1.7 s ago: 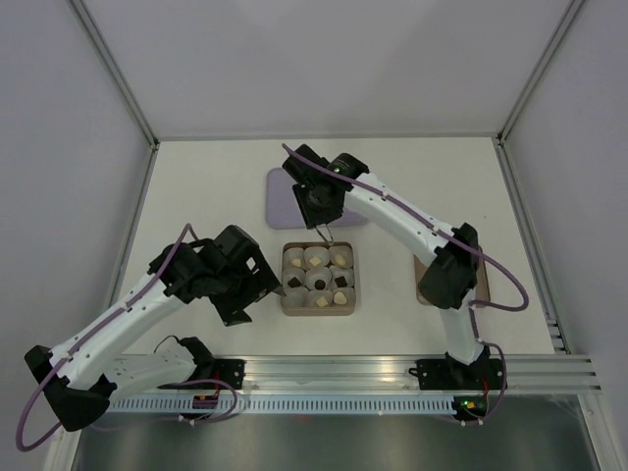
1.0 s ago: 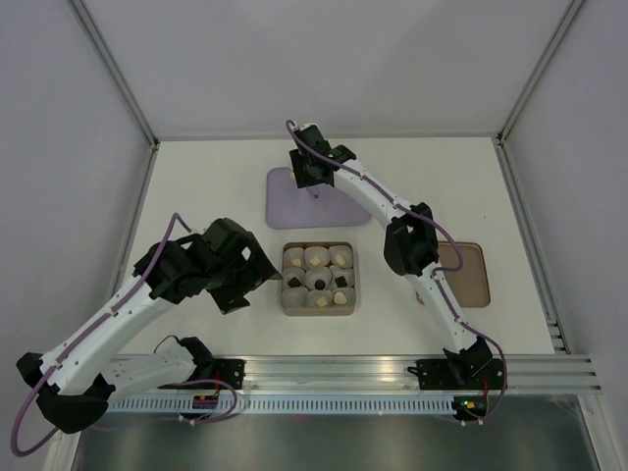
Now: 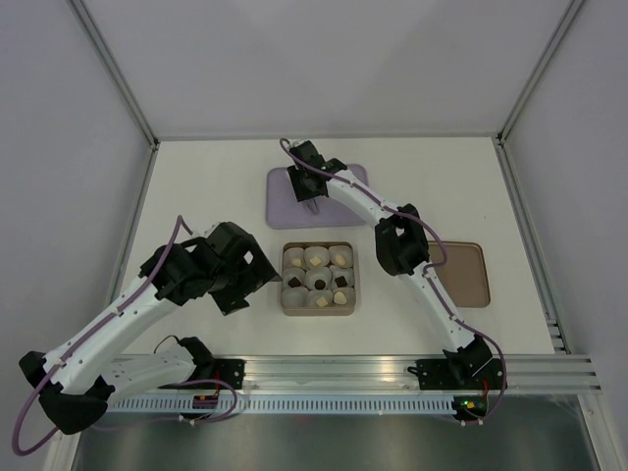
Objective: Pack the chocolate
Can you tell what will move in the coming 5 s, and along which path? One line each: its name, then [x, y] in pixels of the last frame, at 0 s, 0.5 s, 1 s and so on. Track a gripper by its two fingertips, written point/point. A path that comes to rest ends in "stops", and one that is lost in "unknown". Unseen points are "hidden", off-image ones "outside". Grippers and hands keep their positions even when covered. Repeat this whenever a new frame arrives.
metal tongs: [304, 193] [304, 194] [308, 182] [317, 239] [318, 274] [315, 288] [312, 302] [313, 302] [318, 288] [369, 220] [394, 185]
white chocolate piece: hidden hidden hidden [300, 252] hidden hidden hidden hidden [296, 301] stops
robot's left gripper: [248, 302]/[279, 278] [248, 303]/[279, 279] [246, 307]/[276, 282] stops
robot's right gripper: [301, 197]/[312, 193] [302, 196]/[309, 193] [305, 182]/[312, 179] [318, 237]/[325, 232] [316, 304]/[323, 298] [319, 315]/[325, 309] [312, 310]/[319, 304] [312, 309]/[321, 302] [313, 296]/[321, 290] [376, 211]/[386, 211] [388, 180]/[407, 181]

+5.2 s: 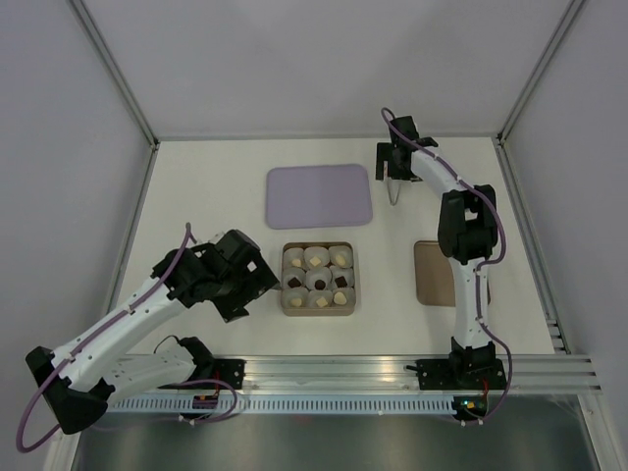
brown square tin lid: [451, 274] [451, 274] [451, 274] [450, 274] [440, 258] [422, 241] [366, 238] [357, 237] [362, 246] [348, 253] [334, 235]
robot's left gripper: [248, 311]/[278, 287] [249, 311]/[281, 289] [252, 311]/[285, 291] [254, 308]/[287, 289] [257, 302]/[291, 284] [286, 284]/[320, 269] [320, 263]/[352, 250] [325, 253]/[351, 242] [332, 242]/[334, 240] [318, 250]/[320, 248] [301, 235]/[303, 232]
robot's right gripper: [384, 179]/[411, 180] [483, 227]/[513, 243] [480, 263]/[507, 277] [478, 276]/[485, 280] [471, 274]/[471, 274] [458, 255]/[458, 255] [405, 250]/[405, 250] [397, 246]/[397, 246] [401, 258]/[401, 258] [384, 235]/[412, 230] [337, 272]/[357, 238]

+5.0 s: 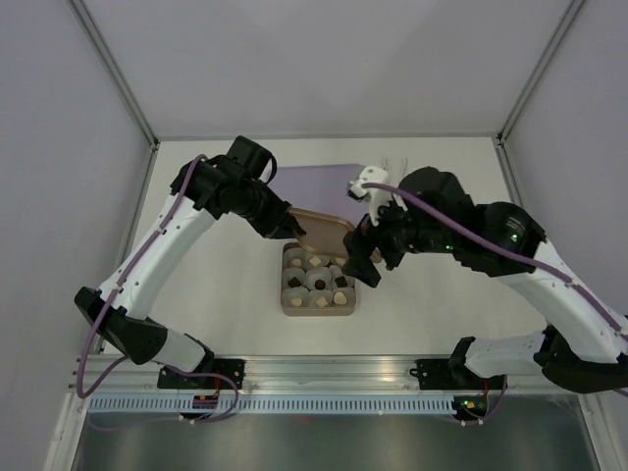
brown square tin lid: [334, 235] hidden [330, 248] [320, 263] [325, 264] [327, 267] [333, 266] [335, 268] [334, 268] [322, 270] [320, 272]
robot's left gripper: [301, 235]/[303, 233] [304, 232]/[306, 230] [290, 245]/[313, 212] [264, 238]/[290, 209] [264, 275]/[292, 254] [273, 276]/[299, 257] [276, 281]/[301, 263] [277, 282]/[303, 263] [278, 283]/[303, 265] stops
robot's right gripper: [342, 268]/[363, 235] [324, 260]/[336, 232] [325, 248]/[326, 246] [329, 253]/[330, 253] [339, 247]/[340, 248] [347, 251]/[347, 251] [352, 251]/[353, 253] [360, 257]/[364, 262] [361, 258]/[366, 264] [351, 264]/[357, 269] [347, 268]/[355, 271]

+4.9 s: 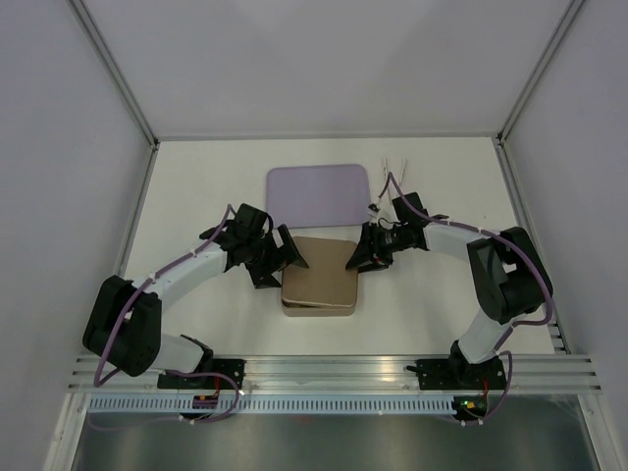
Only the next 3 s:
robot's left gripper: [281, 284]/[307, 267] [279, 288]/[305, 270] [282, 279]/[308, 262] [280, 278]/[306, 261] [276, 278]/[290, 271] [267, 275]/[294, 261] [222, 238]/[254, 218]
robot's right gripper: [347, 268]/[354, 271] [349, 263]/[362, 265] [339, 252]/[359, 251] [336, 254]/[357, 252] [347, 258]/[360, 256] [344, 254]/[364, 251] [380, 203]/[415, 207]

